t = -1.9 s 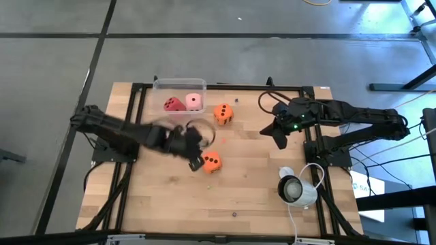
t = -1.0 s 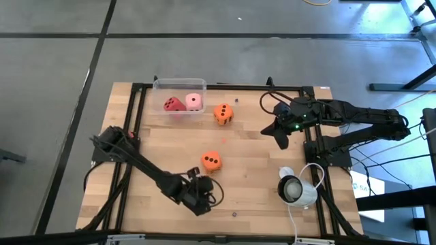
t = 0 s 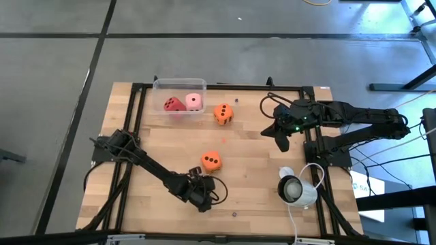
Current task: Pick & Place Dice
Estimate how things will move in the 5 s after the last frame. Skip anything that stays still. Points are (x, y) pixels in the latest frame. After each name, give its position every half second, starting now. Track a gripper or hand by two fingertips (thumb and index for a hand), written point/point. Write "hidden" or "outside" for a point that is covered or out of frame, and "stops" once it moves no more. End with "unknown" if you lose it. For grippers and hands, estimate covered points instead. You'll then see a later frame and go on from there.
robot's left gripper: (208, 185)/(209, 193) (207, 190)/(207, 191) (209, 190)/(210, 191) (194, 144)/(195, 144) (179, 101)/(179, 101) (183, 97)/(183, 97) (182, 99)/(184, 100) (182, 100)/(185, 102) (178, 98)/(186, 100) (200, 113)/(202, 121) (217, 146)/(215, 159)

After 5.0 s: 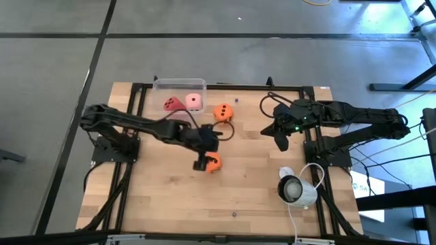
large orange die: (211, 162) (211, 162) (211, 162) (211, 162) (211, 162) (211, 162) (211, 162) (211, 161) (209, 153) (205, 135) (201, 117)
robot's left gripper: (217, 146)/(215, 159) (218, 153)/(213, 167) (209, 148)/(205, 162) (210, 151)/(207, 165) (214, 156)/(214, 171) (215, 156)/(215, 169) (211, 160)/(213, 172) (209, 162)/(209, 167) (209, 163)/(210, 167) (211, 155)/(212, 159) (207, 133)/(208, 135)

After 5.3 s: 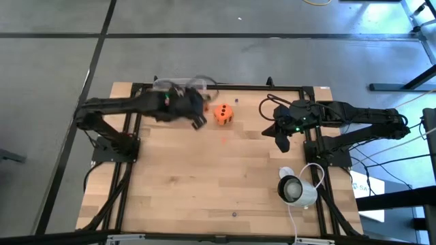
large orange die: (199, 105) (191, 102) (184, 99) (184, 99) (187, 101) (192, 103) stops
robot's left gripper: (196, 103)/(197, 104) (179, 90)/(180, 91) (186, 92)/(187, 93) (185, 92)/(187, 94) (187, 94)/(193, 98) (183, 88)/(190, 92) (180, 85)/(187, 89) (181, 86)/(189, 90) (183, 89)/(190, 93) stops
robot's right gripper: (262, 134)/(262, 134) (262, 134)/(262, 134) (262, 134)/(262, 134) (262, 134)/(262, 134) (263, 131)/(263, 131) (264, 120)/(264, 120) (258, 105)/(258, 105) (241, 94)/(241, 94) (238, 92)/(238, 92) (237, 98)/(241, 96) (234, 99)/(239, 97)

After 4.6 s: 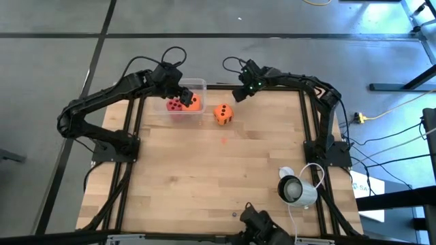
tiny blue die: hidden (236, 100) (236, 100) hidden hidden hidden hidden hidden hidden (246, 92) (247, 92)
hand on the right: outside outside (251, 240)/(260, 232) (250, 240)/(260, 233) (249, 240)/(259, 233) (251, 241)/(260, 235) (252, 242)/(261, 235) outside (249, 231)/(262, 221) (251, 226)/(264, 215) (257, 223)/(269, 212)
robot's right gripper: (237, 98)/(242, 95) (234, 98)/(239, 96) (234, 100)/(240, 98) (235, 102)/(240, 100) (236, 102)/(239, 101) (235, 102)/(237, 102) (240, 105)/(240, 105) (243, 105)/(243, 105) (242, 87)/(242, 87) (244, 91)/(244, 91) (248, 89)/(248, 89)

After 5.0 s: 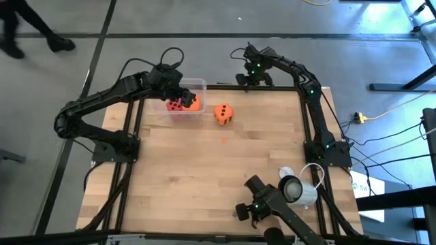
tiny blue die: (247, 92) (247, 92) (250, 102) (250, 103) (251, 103) (251, 103) hidden hidden hidden hidden hidden
hand on the right: (257, 223)/(269, 212) (256, 225)/(268, 213) (261, 239)/(270, 227) (260, 239)/(269, 228) (258, 239)/(269, 229) (259, 240)/(268, 231) (260, 241)/(269, 232) (261, 242)/(269, 233) (262, 242)/(270, 234) (262, 242)/(270, 234) outside
robot's right gripper: (248, 89)/(248, 89) (247, 92)/(247, 92) (255, 104)/(255, 104) (252, 93)/(252, 93) (249, 97)/(254, 93) (248, 103)/(254, 98) (250, 107)/(256, 102) (248, 106)/(253, 102) (250, 104)/(252, 102) (253, 106)/(254, 105) (251, 111)/(252, 110)

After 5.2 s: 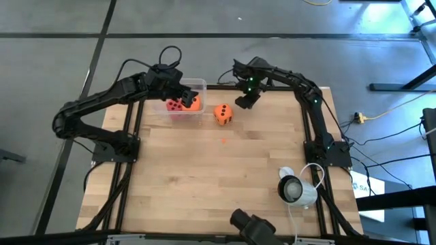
robot's left gripper: (190, 89)/(197, 93) (184, 87)/(191, 92) (176, 91)/(183, 95) (168, 89)/(175, 93) (180, 89)/(184, 99) (196, 93)/(198, 107) (199, 94)/(201, 109) (201, 97)/(202, 113) (201, 98)/(202, 112) (201, 102)/(202, 109) (202, 104)/(202, 108)
robot's right gripper: (249, 109)/(250, 108) (245, 107)/(246, 106) (218, 99)/(219, 98) (203, 91)/(204, 91) (200, 93)/(200, 93) (200, 95)/(200, 95) (198, 100)/(198, 100) (197, 99)/(197, 99) stops

